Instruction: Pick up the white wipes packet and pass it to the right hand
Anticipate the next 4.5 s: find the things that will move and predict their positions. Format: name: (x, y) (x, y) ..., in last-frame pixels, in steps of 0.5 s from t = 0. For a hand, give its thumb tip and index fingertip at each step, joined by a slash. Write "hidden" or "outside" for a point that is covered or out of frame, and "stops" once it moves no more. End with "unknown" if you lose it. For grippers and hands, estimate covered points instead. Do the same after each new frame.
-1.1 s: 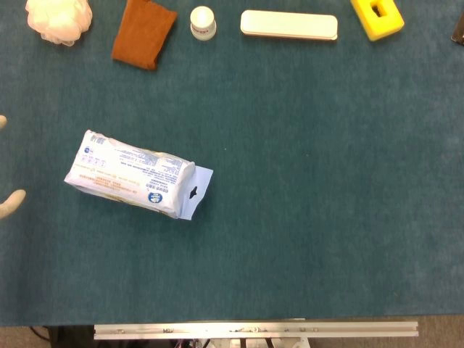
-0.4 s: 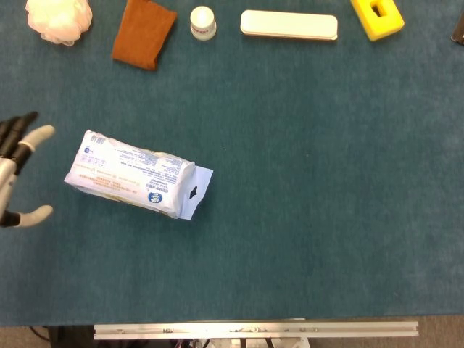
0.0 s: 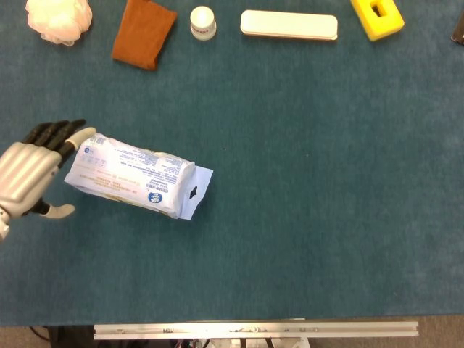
white wipes packet: (138, 175) (138, 175) (142, 181) (158, 176) (196, 160) (221, 164) (224, 173) (219, 179) (233, 165) (249, 165)
left robot hand: (72, 208)/(94, 131) (86, 200)/(116, 133) (108, 199)/(125, 151) (125, 194)/(135, 145) (162, 186)/(165, 128) (185, 191)/(190, 131) (191, 196)/(197, 137) (189, 199)/(197, 141) (158, 189)/(164, 104) (135, 178)/(135, 91)
right robot hand: outside outside outside outside (376, 186)/(362, 96) (310, 191)/(283, 107) (282, 196)/(253, 121) (268, 198)/(231, 137) (282, 196)/(252, 132) (300, 199)/(269, 133)

